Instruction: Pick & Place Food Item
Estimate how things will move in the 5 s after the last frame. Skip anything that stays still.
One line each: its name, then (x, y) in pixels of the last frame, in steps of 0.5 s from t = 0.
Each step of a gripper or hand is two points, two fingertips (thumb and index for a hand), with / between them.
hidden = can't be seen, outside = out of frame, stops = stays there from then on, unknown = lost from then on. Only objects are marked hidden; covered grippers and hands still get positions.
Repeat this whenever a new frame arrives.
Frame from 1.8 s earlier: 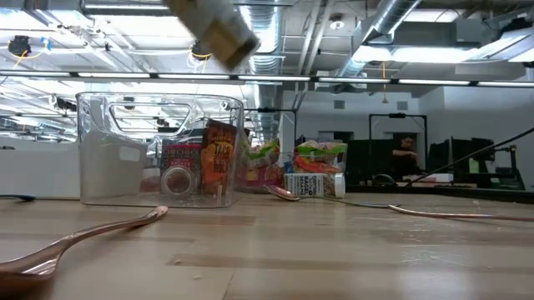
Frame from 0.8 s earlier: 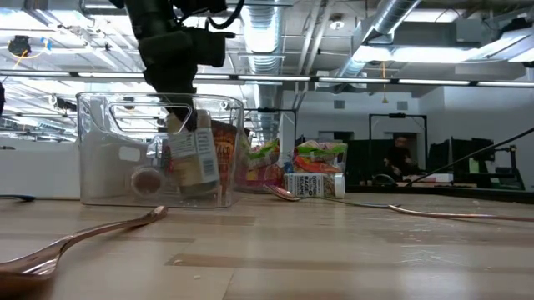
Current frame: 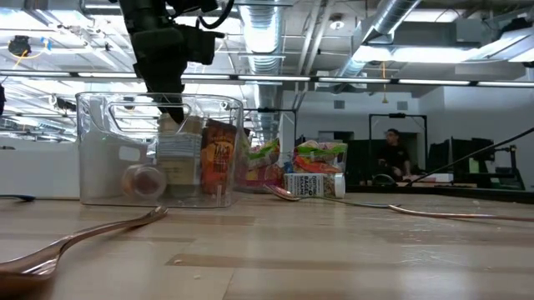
robot's left gripper: (179, 129)/(177, 122) (182, 90)/(176, 75) outside outside outside outside stops
robot's right gripper: outside outside (380, 3)/(366, 22) (412, 60)/(402, 66) (456, 77)/(444, 97) outside (520, 159)/(520, 163) (497, 154)/(500, 158) (481, 152)/(487, 155) (468, 154)/(475, 158) (490, 217)/(488, 207)

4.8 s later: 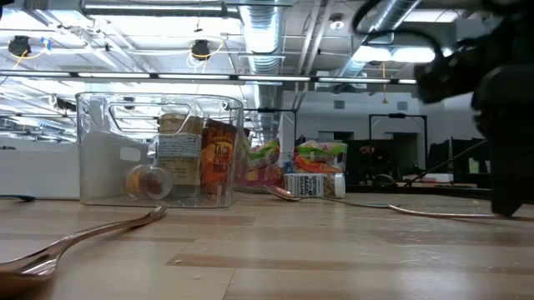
copper spoon: (488, 216) (488, 216) (488, 216) (488, 216) (487, 217) (484, 218) (482, 219) (472, 156) (452, 37) (404, 17) (397, 6)
robot's right gripper: (498, 211)/(496, 199) (514, 221)/(505, 211) (530, 222)/(517, 214) outside/(524, 215) outside/(528, 228) outside outside outside (421, 35)/(421, 35) outside outside

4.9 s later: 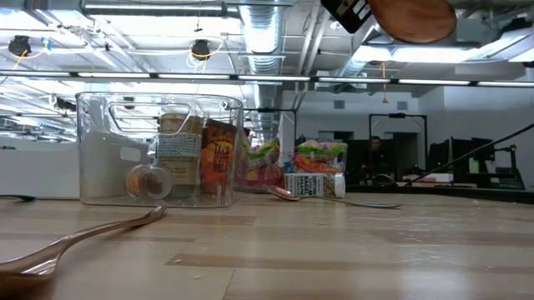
copper spoon: (397, 7) (394, 5) (393, 5) (390, 7) (373, 16) (356, 25) (251, 41) (202, 32) (214, 34) (235, 21) (188, 23)
robot's right gripper: outside outside outside outside outside outside outside/(307, 14) outside/(314, 24) outside/(313, 24) outside/(315, 26) outside/(319, 16)

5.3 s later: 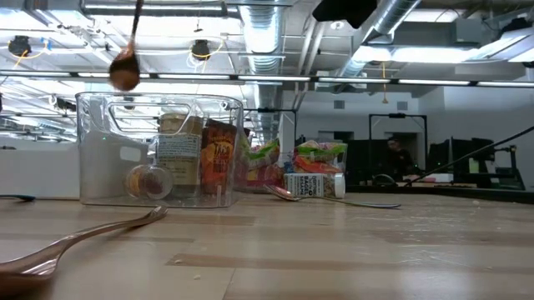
copper spoon: (131, 45) (87, 89) (52, 124) hidden hidden hidden hidden hidden hidden hidden hidden
robot's left gripper: outside (106, 59)/(106, 59) (94, 93)/(94, 93) (104, 98)/(109, 98) (118, 96)/(120, 90) (78, 44)/(52, 17) outside outside outside outside outside
robot's right gripper: outside/(318, 17) outside/(314, 22) outside/(311, 27) outside/(311, 28) outside/(311, 28) outside/(318, 29) outside/(321, 27) outside/(321, 27) outside/(325, 29) stops

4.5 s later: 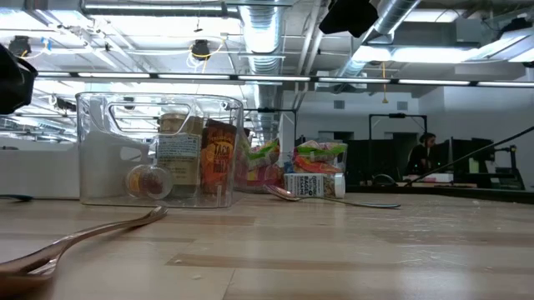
dark iridescent utensil: (10, 197) (9, 200) (8, 202) (41, 168) (74, 135) (107, 102) (87, 136) (73, 144) hidden hidden hidden
robot's left gripper: outside outside outside outside (61, 5)/(60, 4) (122, 96)/(122, 96) (94, 144)/(94, 144) (75, 146)/(75, 147) (60, 158)/(60, 160) (84, 129)/(81, 128) outside
robot's right gripper: outside/(325, 30) outside/(325, 30) outside/(326, 31) outside/(333, 27) outside/(334, 25) outside/(334, 25) outside/(334, 25) outside/(334, 25) outside/(334, 25) outside/(333, 24) outside/(340, 22)

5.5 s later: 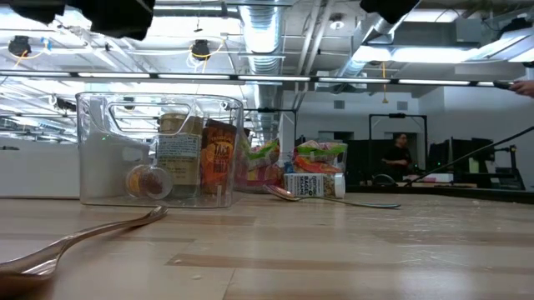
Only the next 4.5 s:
copper spoon: (60, 249) (60, 249) (60, 249) (60, 249) (63, 250) (63, 255) (61, 259) (77, 149) (48, 107) (2, 60)
human hand: (510, 87)/(516, 93) (511, 87)/(516, 93) (511, 86)/(517, 93) (512, 86)/(518, 92) (514, 85)/(518, 87) (518, 85)/(519, 79) (519, 86)/(518, 79) (517, 86)/(515, 81) stops
robot's left gripper: (141, 16)/outside (100, 62)/outside (122, 161)/(7, 191) (128, 183)/(44, 204) (98, 222)/outside (108, 236)/(64, 245) (53, 247)/(47, 248) (6, 181)/(3, 181) outside outside
robot's right gripper: outside/(365, 11) outside/(379, 2) outside outside outside outside outside outside outside outside

